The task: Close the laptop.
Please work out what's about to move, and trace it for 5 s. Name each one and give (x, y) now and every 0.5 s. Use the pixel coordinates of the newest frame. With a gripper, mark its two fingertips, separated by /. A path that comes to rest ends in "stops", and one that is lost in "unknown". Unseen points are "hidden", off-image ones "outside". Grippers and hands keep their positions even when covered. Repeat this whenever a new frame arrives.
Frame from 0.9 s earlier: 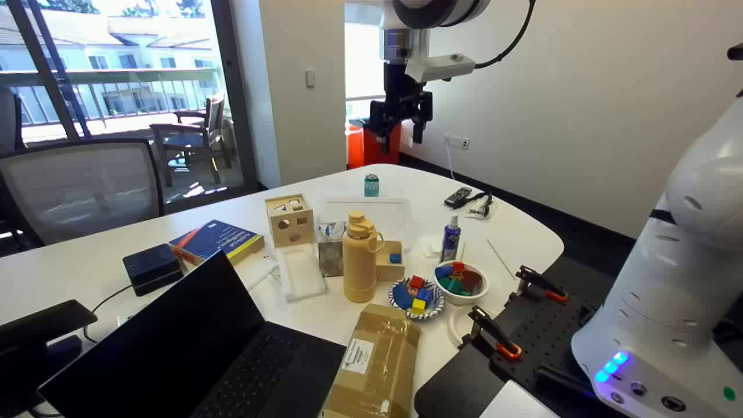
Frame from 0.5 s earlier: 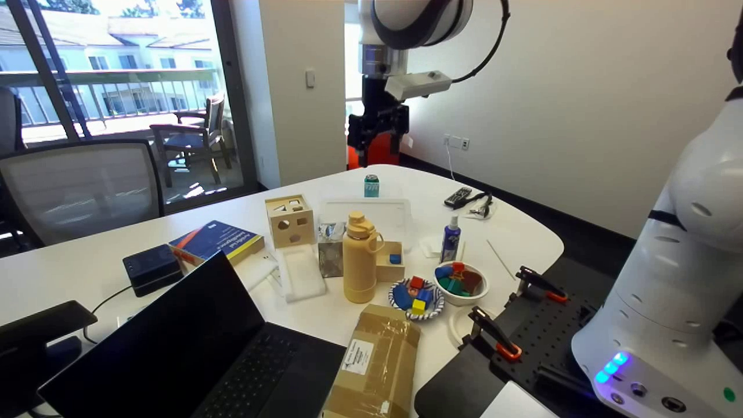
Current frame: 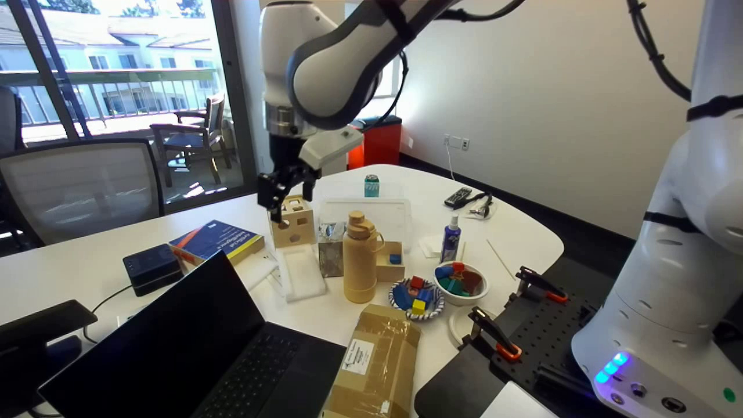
silver laptop with black keyboard: (197, 354) (197, 354) (197, 354) (199, 354) (211, 355) (238, 360) (265, 368) (266, 372) stops
gripper: (306, 199)/(278, 218) (230, 227)/(196, 251) (199, 242)/(162, 265) (203, 267)/(168, 293) (218, 269)/(187, 297) (253, 289)/(228, 317) (282, 315)/(261, 346) (276, 335)/(252, 367) (276, 348)/(251, 380) (277, 348)/(249, 378) (273, 314)/(242, 339)

